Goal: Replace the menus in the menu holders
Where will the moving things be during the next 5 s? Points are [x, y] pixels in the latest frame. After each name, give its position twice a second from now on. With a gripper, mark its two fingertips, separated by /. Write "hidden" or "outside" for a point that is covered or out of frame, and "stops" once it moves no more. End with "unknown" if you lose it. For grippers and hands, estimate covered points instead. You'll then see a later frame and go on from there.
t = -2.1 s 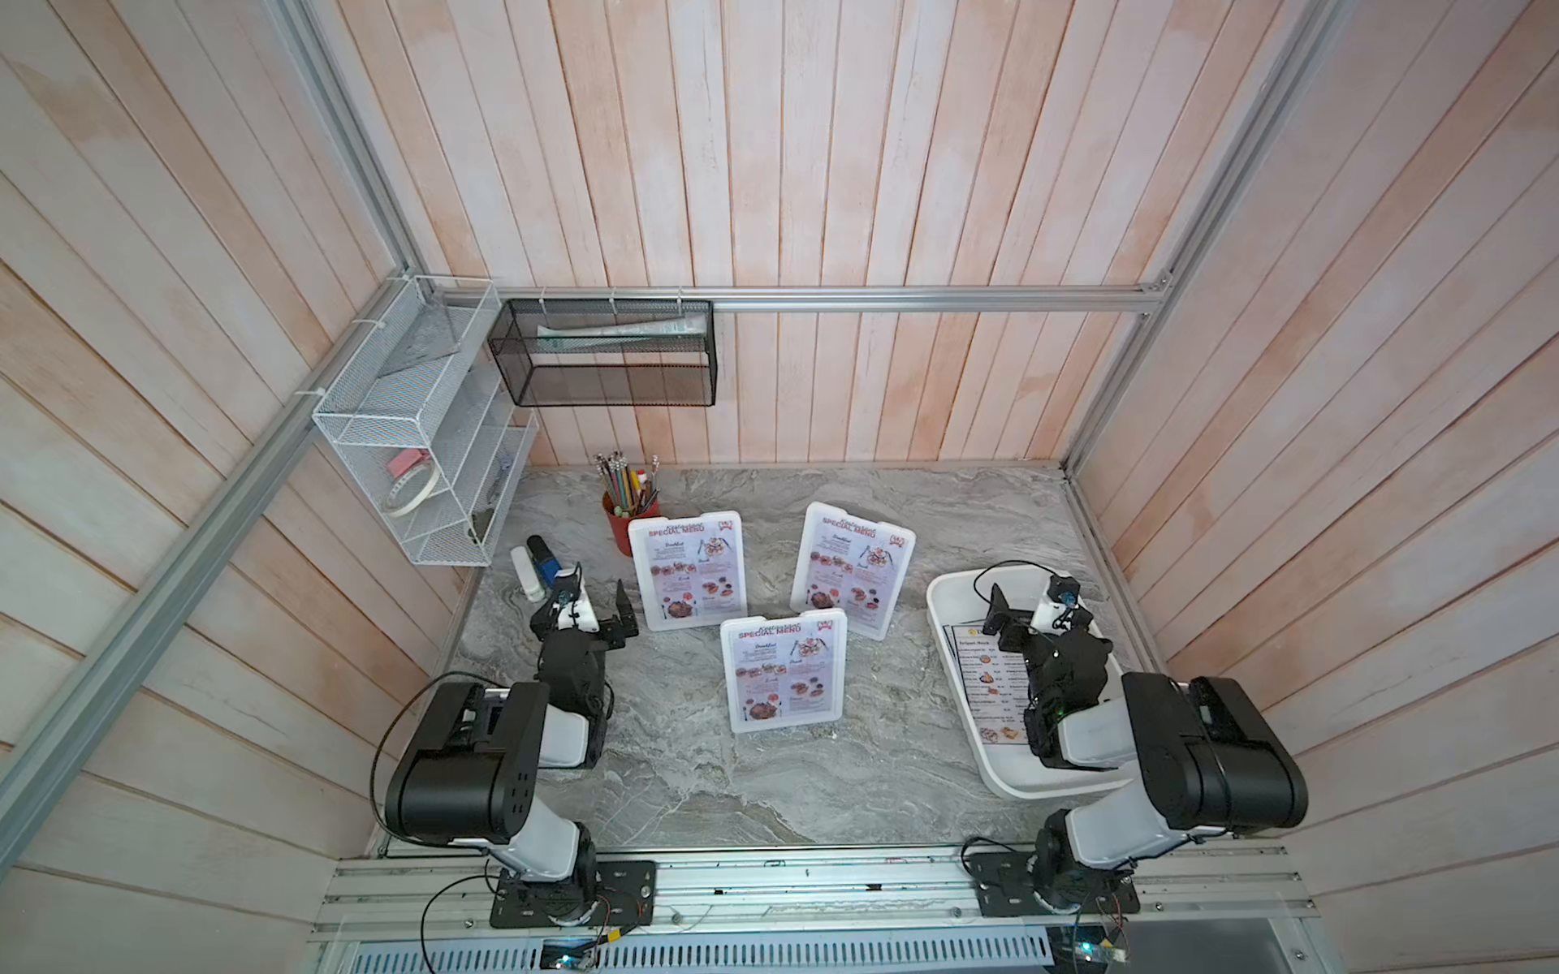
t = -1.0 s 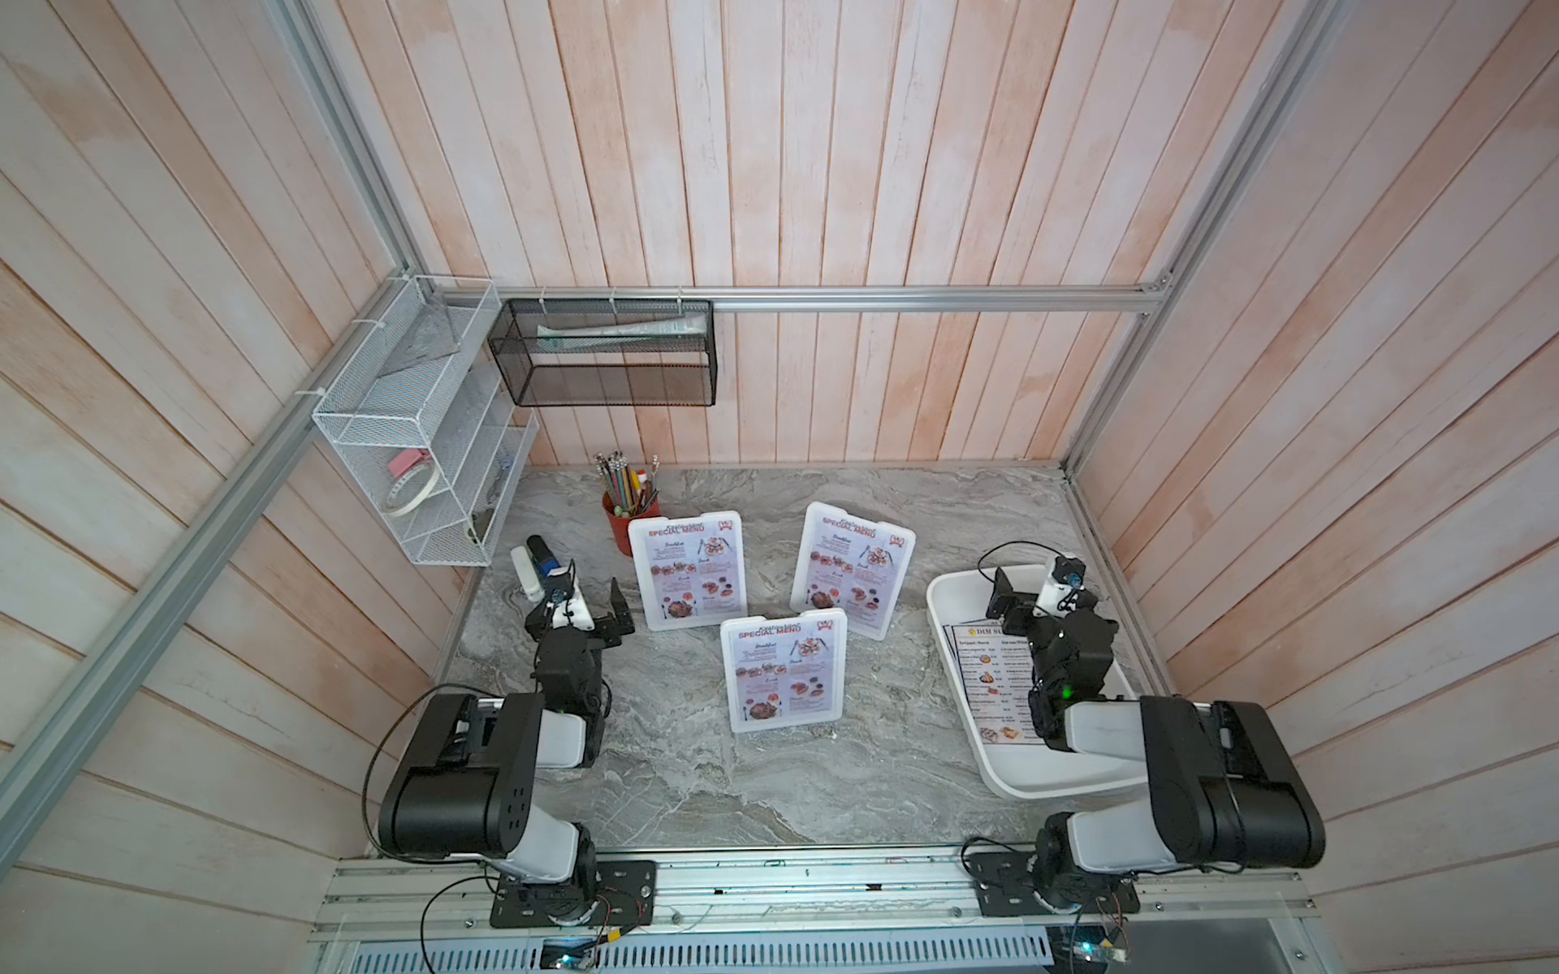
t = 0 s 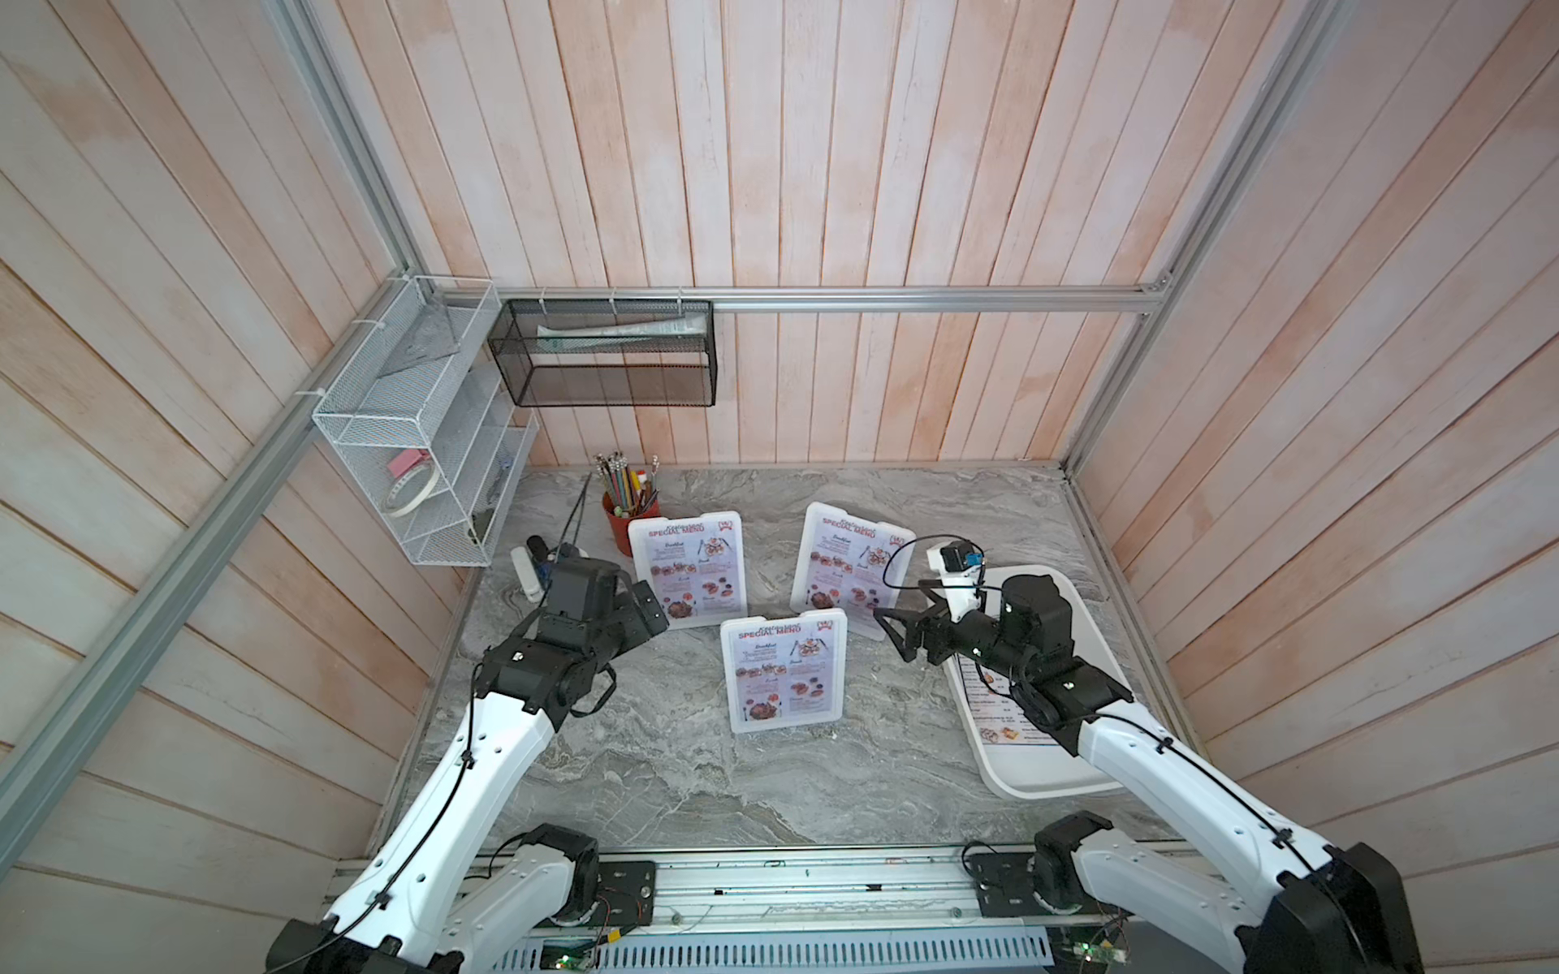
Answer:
robot's left gripper: [595, 632]/[654, 602] [637, 704]/[700, 683] [665, 721]/[727, 705] [685, 705]/[745, 687] [681, 671]/[737, 648] [689, 643]/[745, 622] [669, 649]/[729, 633] [665, 657]/[725, 641] stops
robot's right gripper: [876, 611]/[917, 586] [843, 657]/[873, 623] [816, 654]/[843, 626] [809, 647]/[830, 626] [810, 669]/[828, 645] [809, 641]/[833, 618] [813, 597]/[823, 591] [809, 607]/[817, 602] [806, 611]/[814, 606] [805, 617]/[811, 614] [806, 618]/[806, 618]

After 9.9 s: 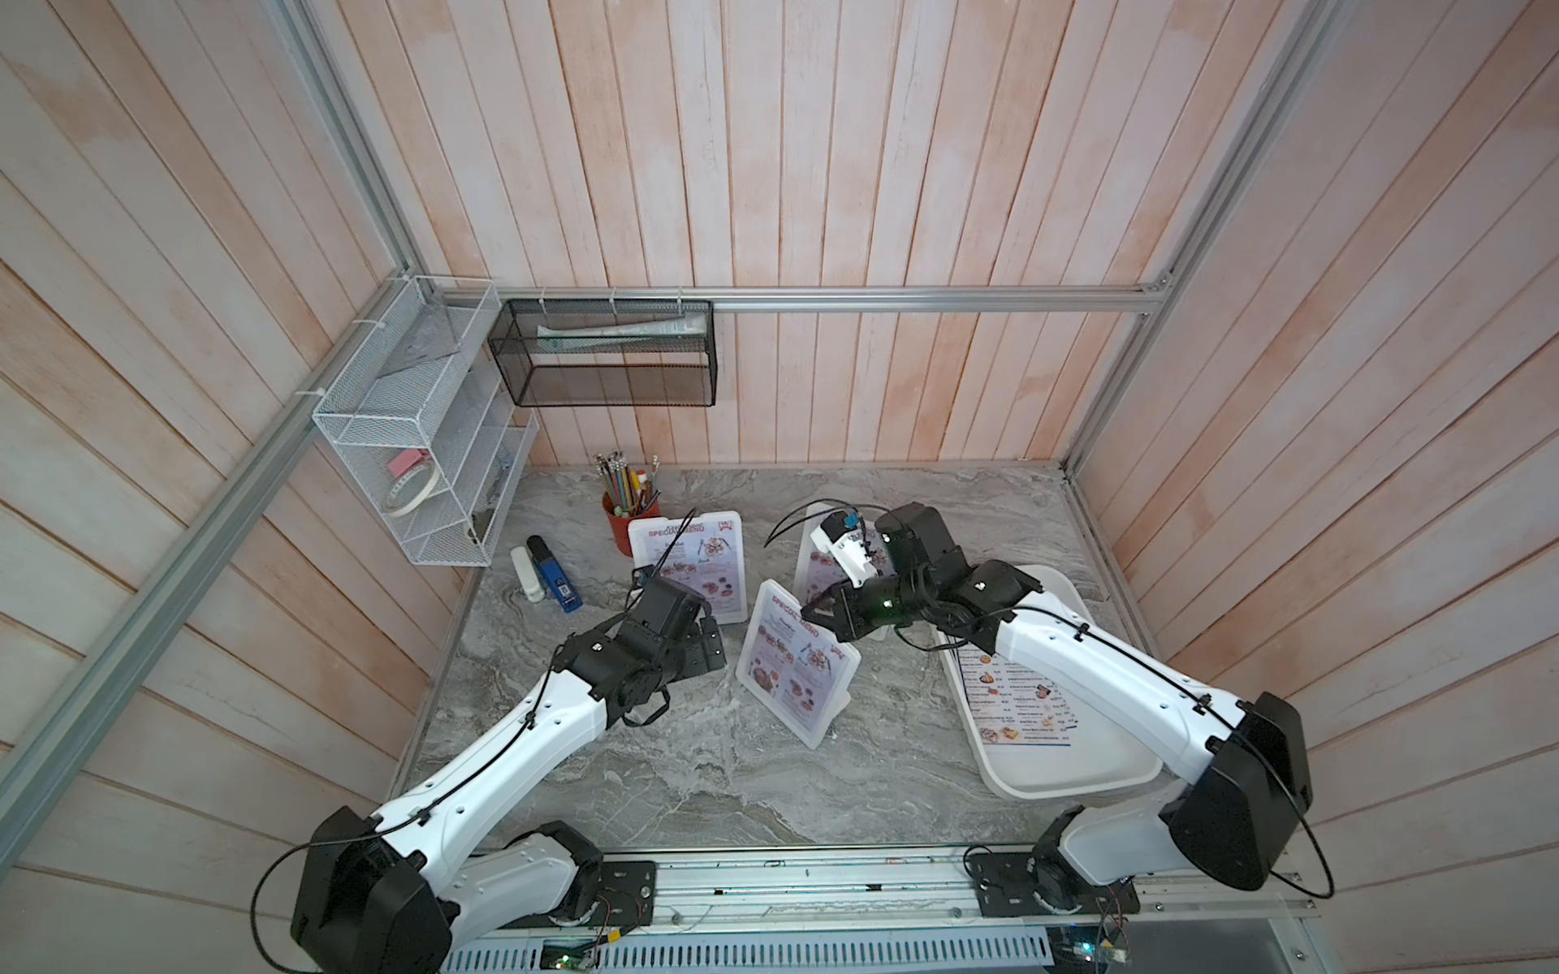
pink special menu sheet: [794, 662] [800, 629] [806, 596] [808, 558] [792, 501] [725, 597] [661, 711] [663, 734] stops
robot's left gripper: [652, 656]/[713, 640] [651, 656]/[713, 640] [651, 655]/[713, 639] [654, 641]/[717, 627] [613, 600]/[674, 576] [499, 612]/[552, 563] [490, 616]/[541, 566] [499, 608]/[549, 559] [608, 552]/[669, 528] [775, 561]/[844, 568] [869, 604]/[936, 623]
robot's right gripper: [803, 613]/[803, 613] [800, 607]/[802, 607] [802, 582]/[803, 582] [835, 509]/[835, 509] [815, 459]/[816, 459] [658, 593]/[658, 593] [661, 654]/[661, 654] [645, 651]/[653, 634] [786, 503]/[817, 481] [1005, 594]/[1043, 616] [1025, 639]/[1060, 666]

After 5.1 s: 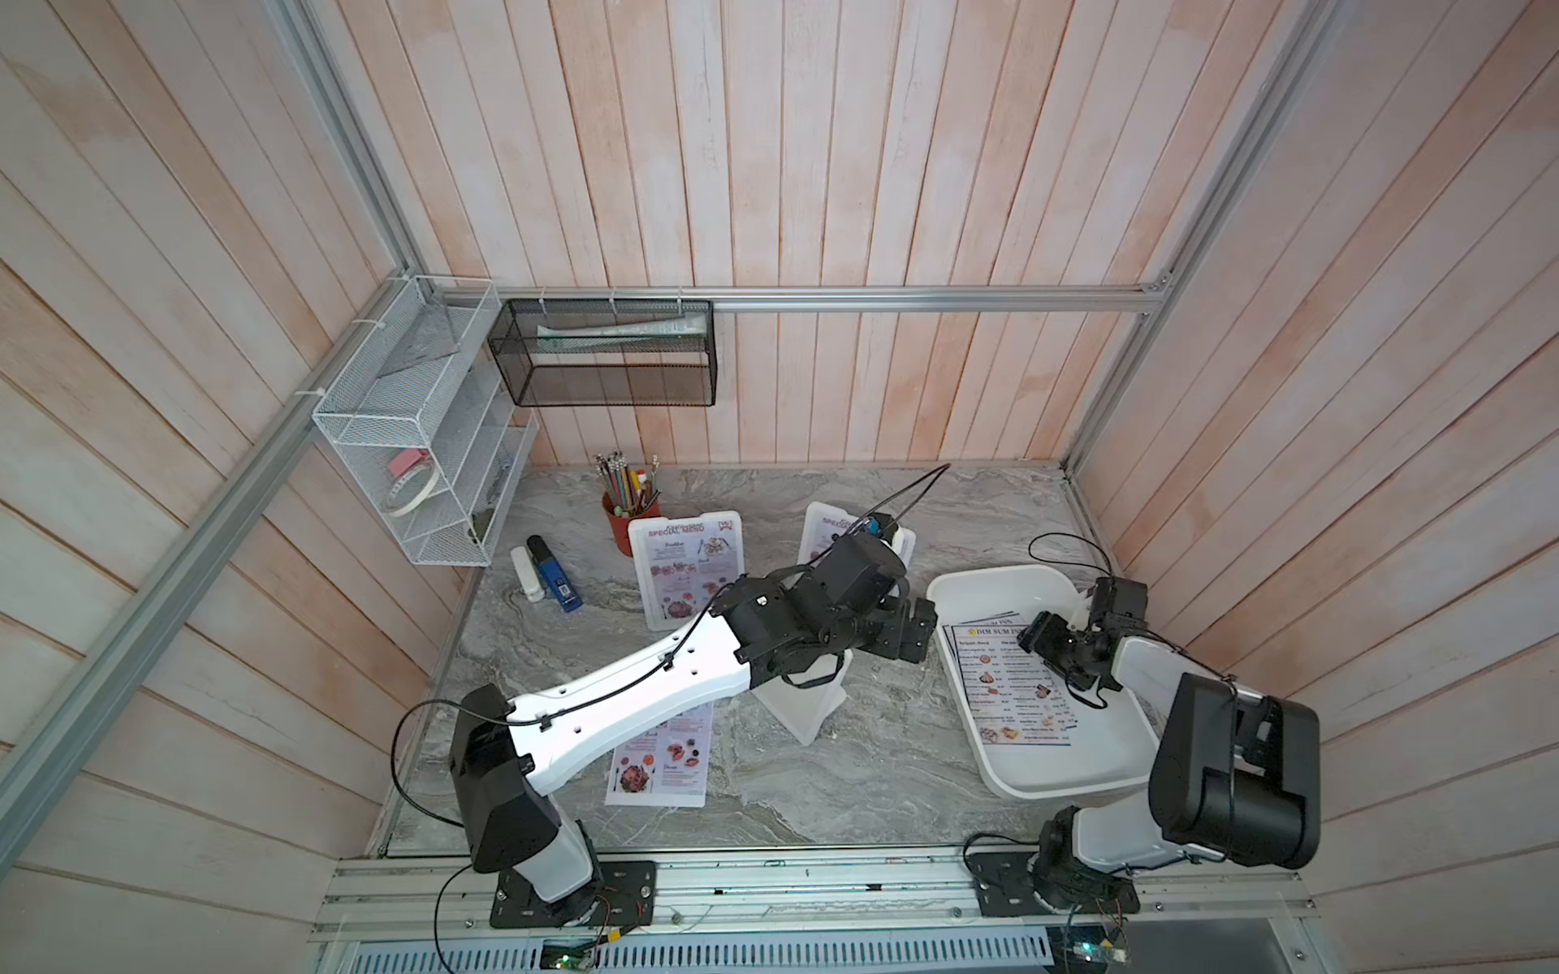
robot's left gripper: [867, 602]/[934, 621] [787, 584]/[851, 589] [765, 575]/[830, 577] [747, 575]/[812, 574] [745, 578]/[809, 577] [743, 578]/[807, 578] [726, 575]/[791, 574] [716, 571]/[781, 568] stops
robot's right gripper: [1020, 638]/[1052, 662] [1002, 644]/[1020, 658] [999, 658]/[1017, 672] [989, 655]/[1004, 669] [980, 644]/[1002, 663] [942, 600]/[971, 610] [902, 617]/[938, 618] [905, 637]/[932, 635] [917, 644]/[933, 643] stops

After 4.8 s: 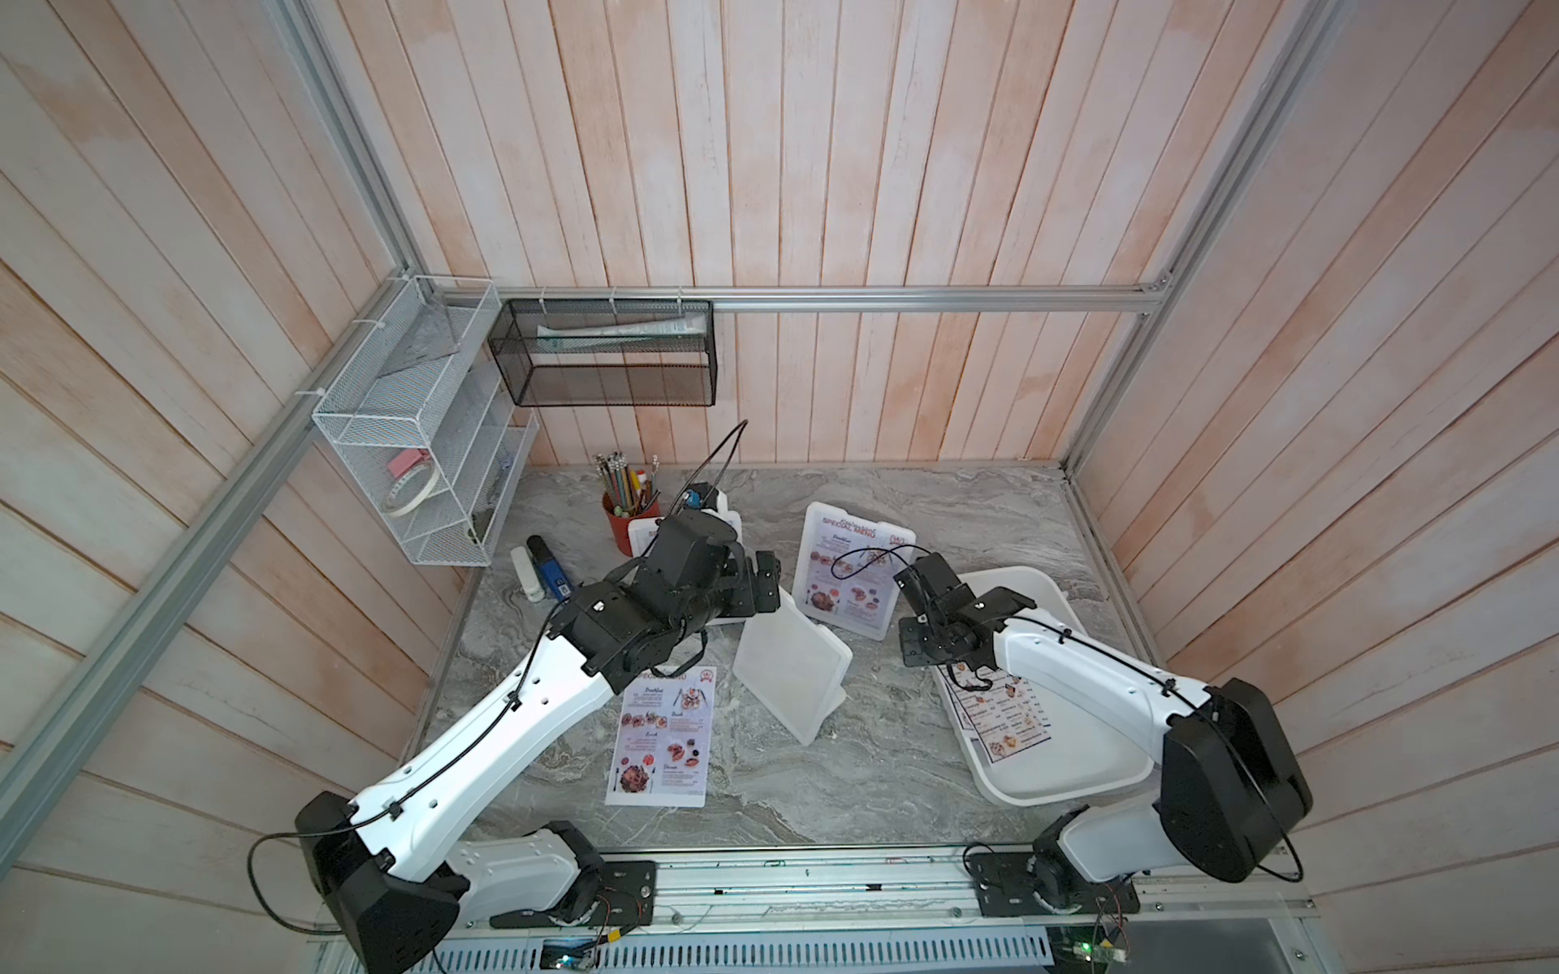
white dim sum menu sheet: [987, 684] [982, 674] [970, 623] [923, 555] [904, 533] [906, 531] [906, 531] [908, 533] [914, 549] [896, 539] [876, 526]
robot's left gripper: [712, 570]/[778, 567] [712, 570]/[778, 567] [777, 582]/[839, 599] [868, 598]/[935, 633] [855, 555]/[928, 569] [859, 545]/[927, 556] [884, 535]/[922, 541] [902, 536]/[914, 538] [916, 540]/[916, 540] [904, 532]/[904, 532] [842, 477]/[842, 477]
robot's right gripper: [924, 643]/[925, 643] [935, 621]/[935, 621] [964, 538]/[965, 538] [941, 502]/[941, 502] [928, 479]/[928, 480] [926, 476]/[927, 476] [927, 477]/[927, 477] [927, 481]/[927, 481] [935, 476]/[952, 483] [994, 499]/[1020, 506] [936, 547]/[944, 532]

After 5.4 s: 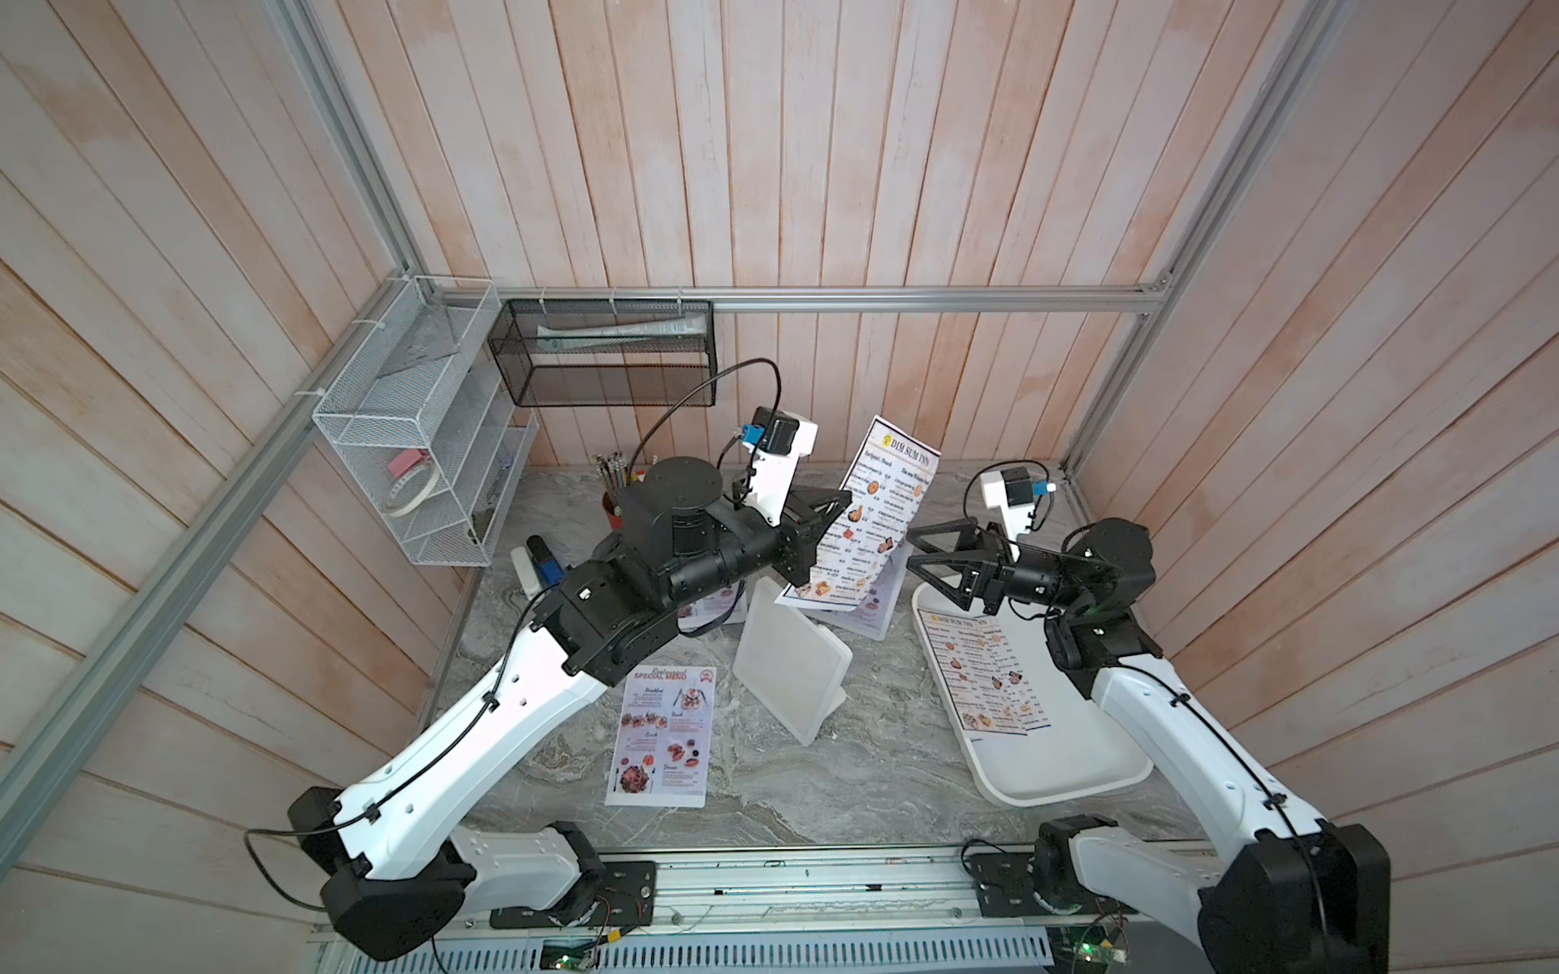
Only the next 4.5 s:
robot's left gripper: [849, 497]/[850, 497] [859, 507]/[859, 507] [853, 512]/[853, 512] [852, 513]/[852, 513] [843, 508]/[844, 509] [737, 532]/[798, 534] [702, 630]/[758, 625] [709, 615]/[761, 608] [720, 592]/[772, 590] [701, 594]/[756, 591]
robot's right gripper: [909, 560]/[908, 536] [896, 555]/[891, 531] [901, 563]/[896, 542] [903, 546]/[902, 540] [904, 535]/[904, 535] [913, 492]/[913, 492] [889, 512]/[889, 512] [876, 533]/[877, 533] stops

